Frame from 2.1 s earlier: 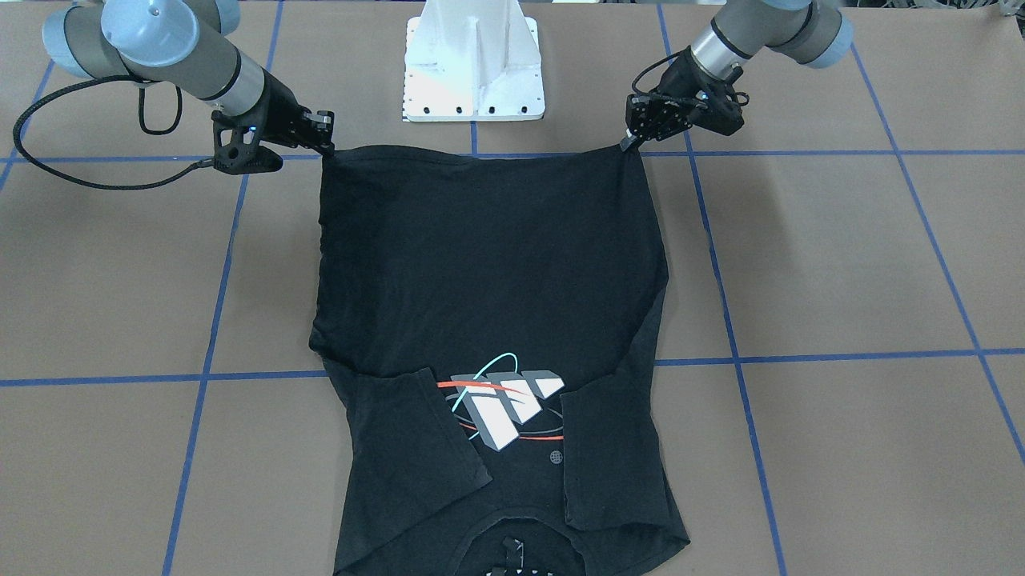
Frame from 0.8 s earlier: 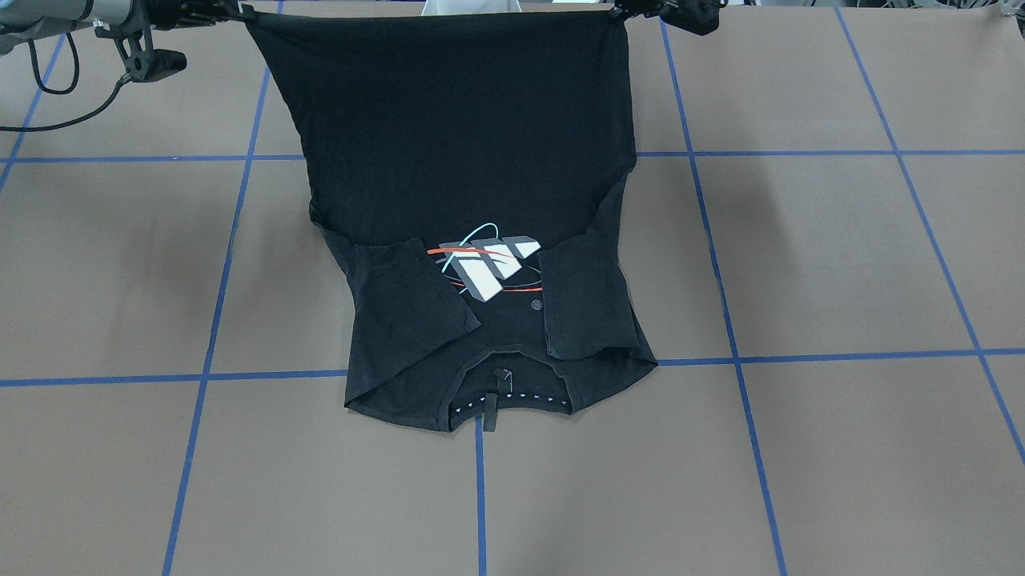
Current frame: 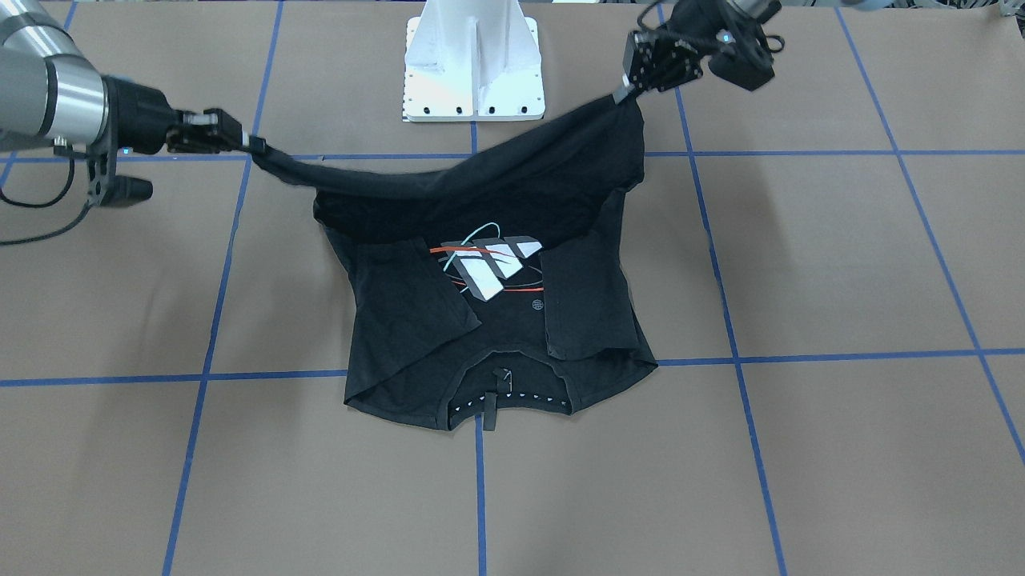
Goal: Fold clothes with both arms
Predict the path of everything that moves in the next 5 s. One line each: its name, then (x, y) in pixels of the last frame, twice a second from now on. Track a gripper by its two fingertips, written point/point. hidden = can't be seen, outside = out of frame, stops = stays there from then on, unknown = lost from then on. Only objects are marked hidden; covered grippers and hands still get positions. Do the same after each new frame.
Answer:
black T-shirt: (492, 264) (493, 280) (494, 295) (495, 311) (496, 315) stops
robot's left gripper: (620, 110)/(617, 109) (664, 219)/(662, 218) (656, 297)/(653, 297) (676, 337)/(673, 337) (687, 350)/(685, 351) (679, 349)/(676, 350) (687, 348)/(669, 352) (713, 345)/(666, 354) (711, 329)/(662, 335) (702, 305)/(651, 307) (696, 289)/(643, 290)
robot's right gripper: (266, 150)/(265, 150) (280, 241)/(279, 241) (284, 307)/(283, 307) (277, 339)/(276, 339) (270, 352)/(269, 352) (278, 355)/(278, 354) (286, 355)/(284, 355) (300, 363)/(272, 355) (344, 316)/(306, 309) (389, 267)/(351, 261) (393, 240)/(353, 232)

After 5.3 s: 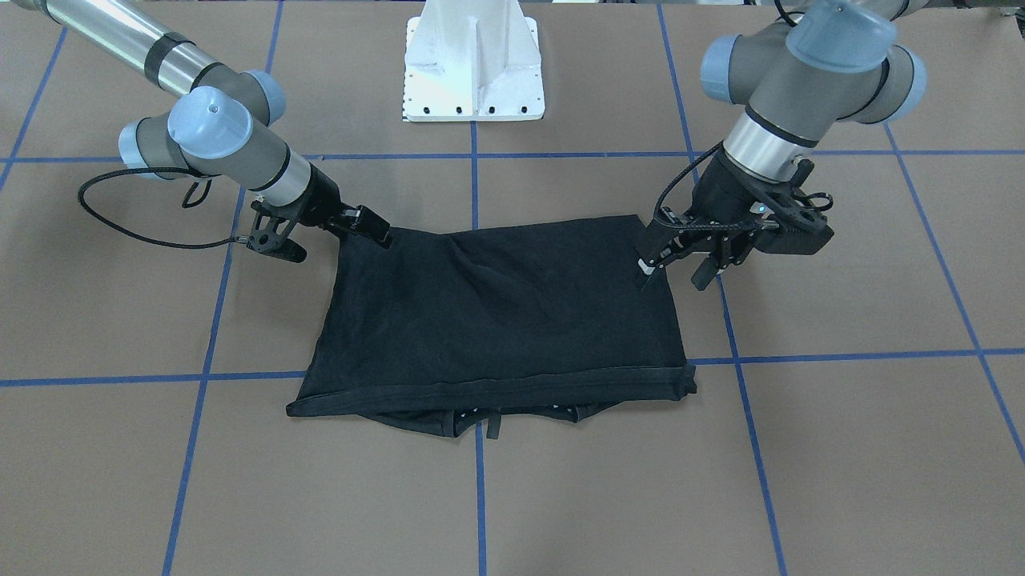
black T-shirt: (498, 322) (498, 322) (498, 322) (498, 322) (488, 292) (472, 248) (463, 215) (463, 199) (463, 190) stops
robot's left gripper: (694, 287)/(641, 288) (693, 286)/(640, 286) (693, 286)/(640, 286) (693, 286)/(641, 286) (694, 287)/(641, 287) (694, 288)/(641, 289) (694, 292)/(642, 294) (689, 295)/(637, 298) (683, 270)/(633, 272) (649, 227)/(605, 232) (645, 208)/(606, 211)
robot's right gripper: (387, 244)/(346, 236) (378, 249)/(338, 240) (379, 247)/(340, 238) (371, 245)/(352, 240) (361, 210)/(360, 210) (375, 128)/(373, 128) (409, 46)/(407, 47) (412, 49)/(400, 52) (401, 94)/(360, 98) (376, 139)/(335, 141) (372, 149)/(332, 151)

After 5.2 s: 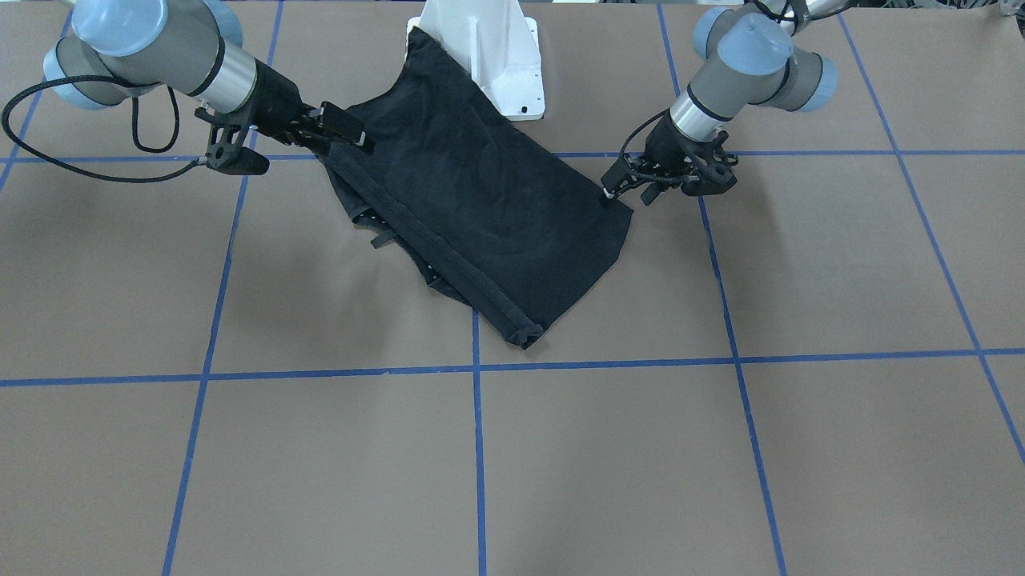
black T-shirt: (463, 190) (463, 190) (463, 190) (463, 190) (463, 190) (466, 197) (473, 208) (479, 220) (488, 273) (498, 311) (507, 331)
robot's left gripper: (640, 204)/(602, 207) (628, 201)/(590, 204) (628, 205)/(590, 208) (625, 207)/(590, 211) (621, 209)/(591, 212) (605, 211)/(598, 212) (607, 216)/(606, 216) (604, 261)/(602, 261) (601, 346)/(599, 346) (593, 427)/(591, 427) (609, 457)/(607, 458)
robot's right gripper: (372, 150)/(331, 152) (369, 153)/(329, 154) (367, 154)/(327, 155) (365, 155)/(324, 155) (364, 154)/(323, 155) (363, 153)/(323, 154) (360, 157)/(319, 157) (356, 161)/(316, 161) (349, 167)/(310, 166) (347, 169)/(308, 168) (343, 174)/(304, 172)

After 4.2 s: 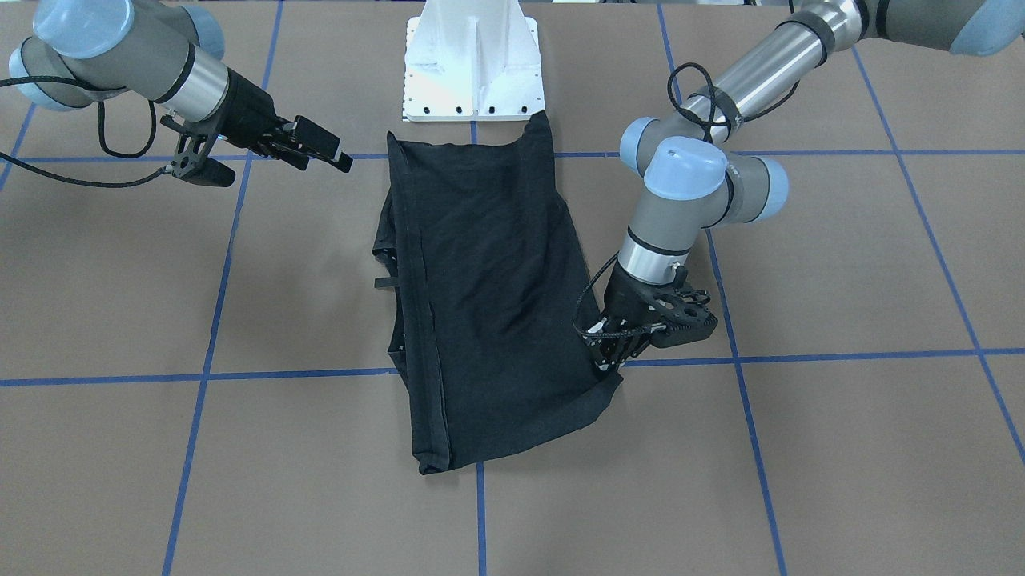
black T-shirt: (492, 298) (501, 318) (510, 338) (520, 359) (520, 360) (520, 360) (520, 360) (520, 360) (520, 360) (516, 359) (508, 358)
robot's left gripper: (603, 377)/(601, 378) (593, 442)/(591, 443) (617, 463)/(615, 463) (640, 473)/(621, 479) (709, 476)/(657, 489) (737, 406)/(686, 404) (741, 358)/(692, 350) (744, 354)/(696, 347) (741, 352)/(693, 345) stops
robot's right gripper: (349, 167)/(309, 166) (345, 171)/(306, 169) (343, 176)/(304, 174) (342, 178)/(303, 176) (350, 187)/(309, 192) (401, 203)/(346, 214) (449, 208)/(394, 223) (466, 220)/(416, 232) (455, 221)/(408, 231) (424, 229)/(410, 232) (385, 238)/(383, 239)

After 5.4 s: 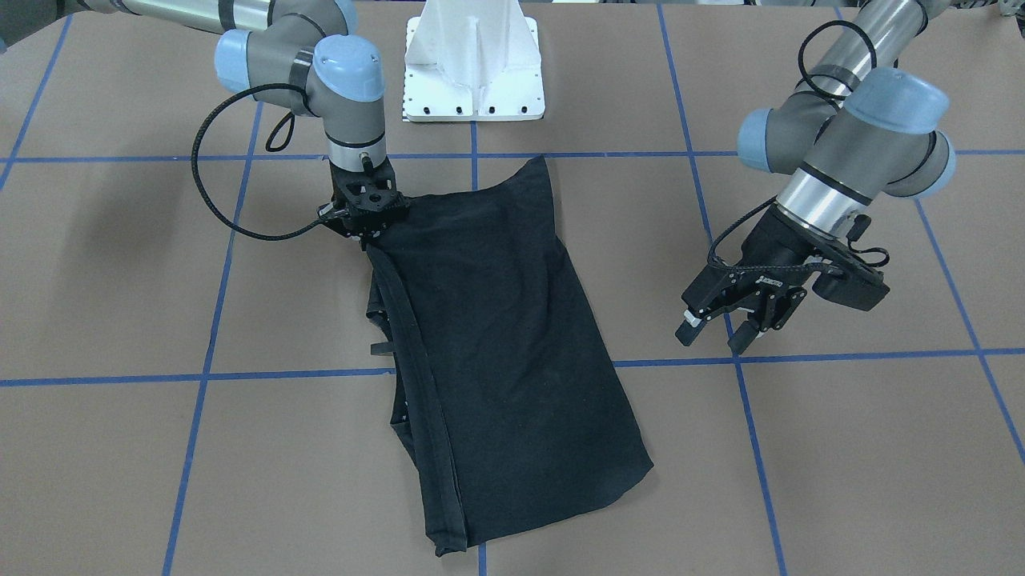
robot's right gripper: (368, 247)/(365, 247) (375, 250)/(346, 256) (390, 246)/(338, 258) (395, 255)/(342, 268) (363, 284)/(307, 296) (332, 305)/(272, 320) (378, 295)/(319, 314) (415, 282)/(360, 302) (413, 283)/(360, 302) (405, 288)/(353, 306) (402, 291)/(350, 309)

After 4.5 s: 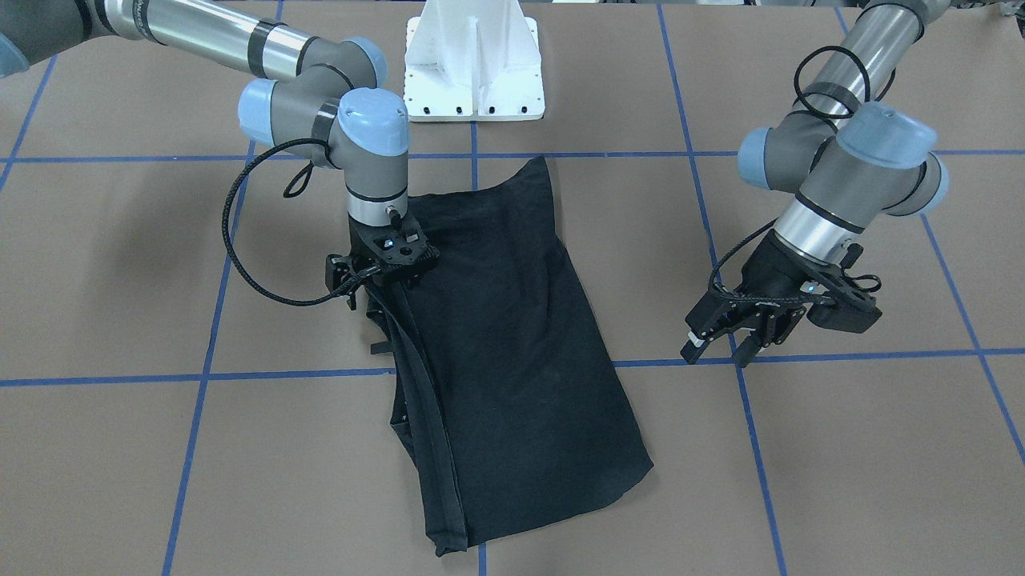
robot's right gripper: (405, 288)/(354, 306) (402, 290)/(350, 308) (391, 300)/(338, 317) (392, 300)/(339, 318) (404, 289)/(353, 308) (407, 285)/(356, 304) (401, 286)/(351, 305) (395, 292)/(344, 310) (388, 297)/(336, 315) (371, 310)/(316, 327) (350, 318)/(295, 334)

